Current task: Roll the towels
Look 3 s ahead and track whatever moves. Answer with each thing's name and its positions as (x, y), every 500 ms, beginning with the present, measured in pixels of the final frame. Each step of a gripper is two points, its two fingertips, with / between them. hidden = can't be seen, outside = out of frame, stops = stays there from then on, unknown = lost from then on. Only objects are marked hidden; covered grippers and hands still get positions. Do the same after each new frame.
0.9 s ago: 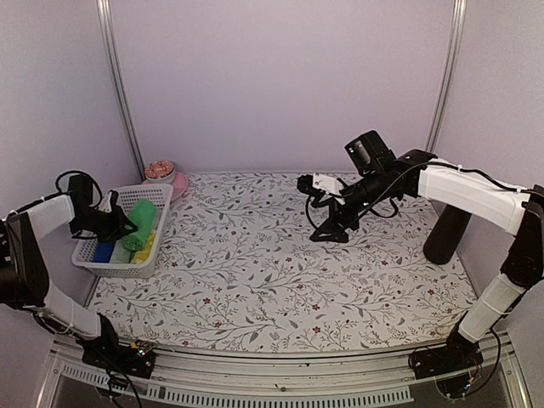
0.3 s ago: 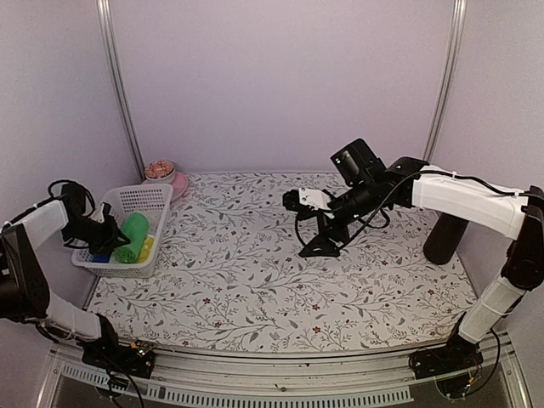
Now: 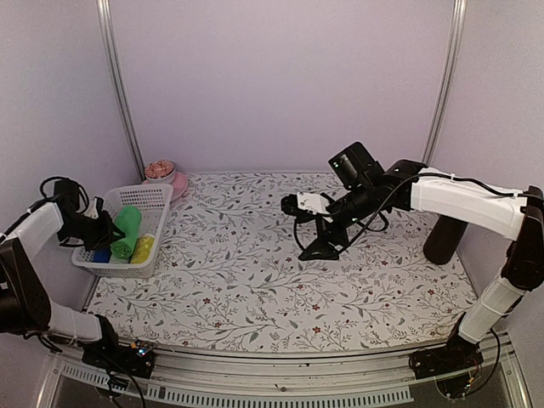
robot's left gripper: (121, 238)/(123, 237) (122, 256)/(131, 248) (109, 248)/(125, 235) (101, 228)/(123, 212) (140, 198)/(170, 195) (215, 219)/(247, 237) (219, 234)/(250, 253)
robot's right gripper: (299, 259)/(296, 224) (299, 259)/(296, 223) (298, 260)/(295, 224) (298, 256)/(296, 220) (346, 187)/(364, 167) (379, 188)/(401, 173) (379, 192)/(401, 174)

